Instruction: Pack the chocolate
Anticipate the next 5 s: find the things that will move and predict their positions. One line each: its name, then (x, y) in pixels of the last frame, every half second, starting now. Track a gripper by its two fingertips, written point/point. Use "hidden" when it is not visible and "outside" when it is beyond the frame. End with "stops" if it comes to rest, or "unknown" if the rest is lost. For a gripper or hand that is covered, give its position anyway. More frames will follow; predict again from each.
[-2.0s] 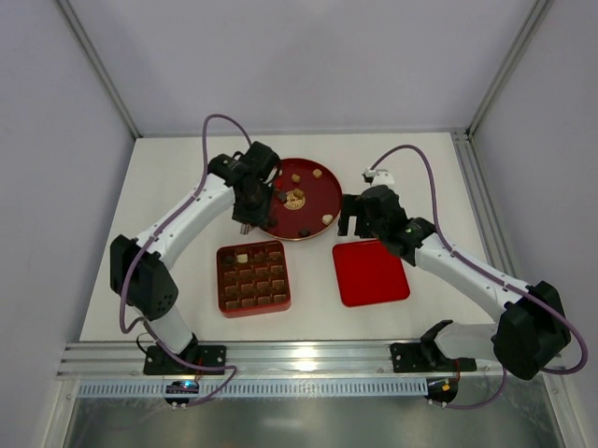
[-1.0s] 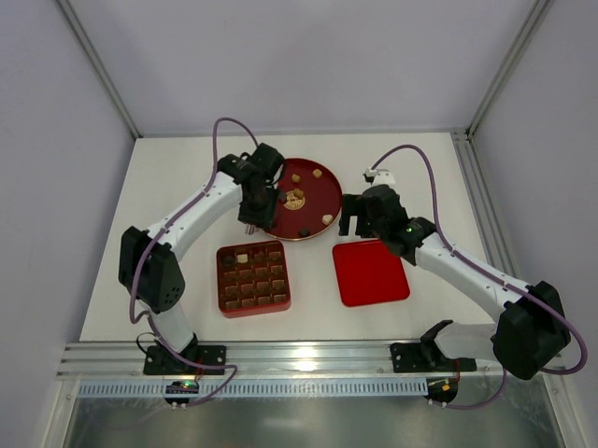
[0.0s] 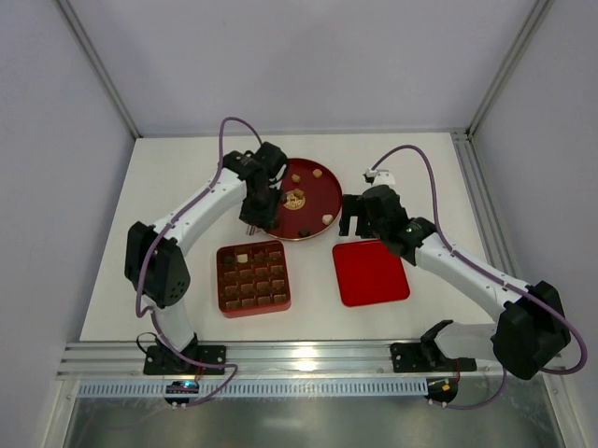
metal tongs: (263, 224) (262, 226) (262, 227) (264, 218) (265, 213) (264, 212) (259, 215) (254, 230) (253, 247) stops
dark round chocolate: (277, 223) (277, 223) (278, 224) (279, 222) (279, 215) (278, 213) (275, 214) (273, 225) (275, 240) (276, 252) (276, 255)
robot's left gripper: (256, 227)/(267, 230) (256, 229)/(267, 232) (258, 230)/(267, 232) (261, 222)/(268, 224) (263, 215)/(270, 217) (261, 215)/(268, 217) (255, 216)/(262, 218) (250, 233)/(258, 235) (248, 252)/(256, 254) stops

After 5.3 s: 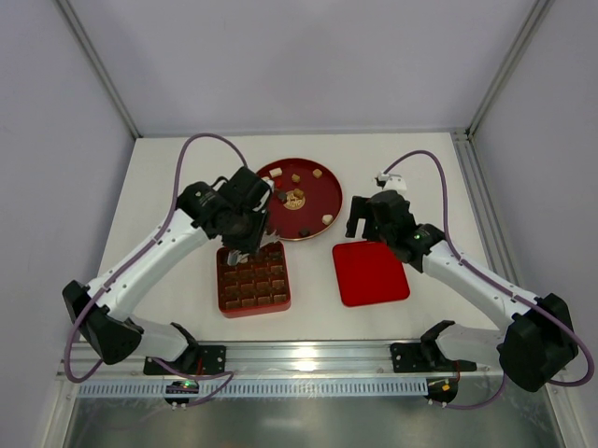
metal tongs: (253, 248) (257, 217) (254, 200) (252, 200) (250, 205) (249, 209) (249, 214) (250, 213) (250, 208) (249, 208) (238, 217)
robot's left gripper: (247, 249)/(257, 252) (251, 219)/(262, 222) (251, 206)/(261, 207) (247, 207)/(258, 208) (246, 212)/(256, 214) (243, 216)/(254, 218) (243, 221)/(254, 223) (245, 223)/(254, 224) (247, 220)/(254, 221) (248, 214)/(254, 215) (235, 219)/(242, 220)

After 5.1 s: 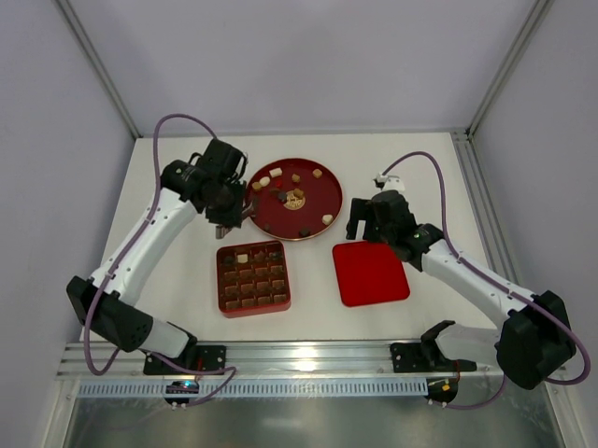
metal tongs: (236, 218) (221, 247) (213, 265) (208, 275) (205, 282) (206, 288) (206, 288) (206, 287) (206, 286) (219, 260) (237, 223)
brown chocolate: (252, 207) (239, 231) (233, 246) (229, 256) (227, 262) (227, 266) (227, 269) (228, 272) stops
robot's left gripper: (233, 224)/(240, 225) (216, 254)/(223, 254) (209, 273)/(216, 273) (206, 281)/(215, 280) (203, 286)/(212, 285) (203, 292)/(211, 291) (202, 294)/(211, 293) (202, 294)/(212, 293) (201, 294)/(212, 293) (206, 273)/(217, 271) (232, 227)/(243, 227)

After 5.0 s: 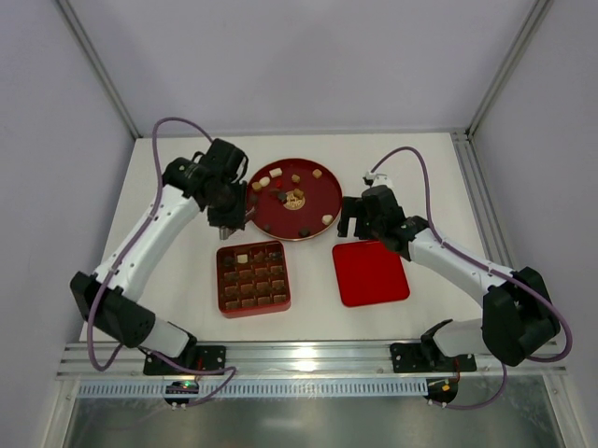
metal tongs: (237, 222) (248, 206) (249, 204) (249, 204) (250, 207) stops
robot's left gripper: (232, 227)/(243, 227) (242, 215)/(252, 216) (242, 214)/(252, 215) (242, 215)/(252, 216) (244, 218)/(253, 219) (247, 219)/(256, 220) (253, 217)/(261, 218) (249, 220)/(258, 221) stops

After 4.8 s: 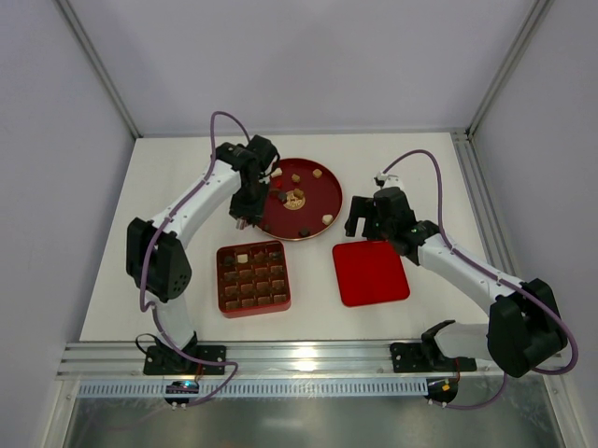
metal tongs: (249, 214) (251, 209) (255, 201) (256, 197) (248, 206) (233, 228) (223, 253) (218, 269) (217, 277) stops
small dark chocolate: hidden hidden hidden hidden (253, 204) (249, 217) (244, 238) (242, 252) (241, 261) (242, 265) (245, 273)
robot's left gripper: (244, 223)/(254, 225) (249, 220)/(257, 221) (254, 211)/(261, 212) (255, 207)/(262, 208) (246, 213)/(253, 214) (230, 233)/(237, 234) (216, 260)/(224, 260) (213, 275)/(221, 276) (213, 285)/(221, 285) stops

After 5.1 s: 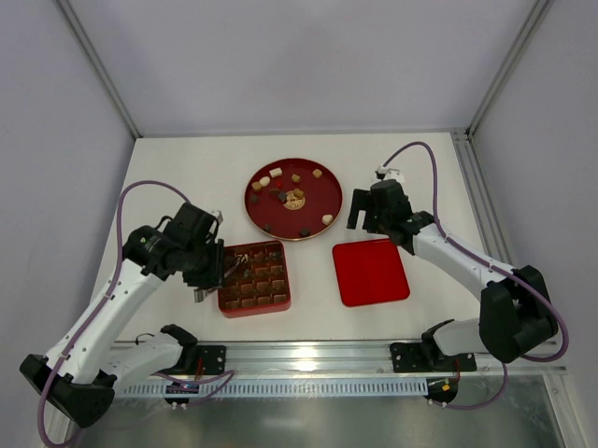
metal tongs: (221, 277) (221, 272) (216, 183) (194, 181) (189, 192) stops
robot's left gripper: (216, 285)/(224, 285) (217, 275)/(226, 275) (212, 189)/(221, 187) (193, 190)/(201, 187) (182, 207)/(199, 201) (178, 213)/(203, 204) (170, 196)/(197, 185) (185, 192)/(214, 183) (204, 227)/(232, 219) (206, 236)/(234, 229) (213, 249)/(239, 242)
robot's right gripper: (350, 219)/(381, 223) (350, 219)/(381, 223) (344, 214)/(375, 217) (346, 210)/(377, 213) (347, 217)/(378, 220) (348, 221)/(379, 224) (351, 224)/(382, 226) (355, 225)/(386, 227) (345, 240)/(376, 239) (337, 264)/(354, 262) (335, 273)/(348, 271)

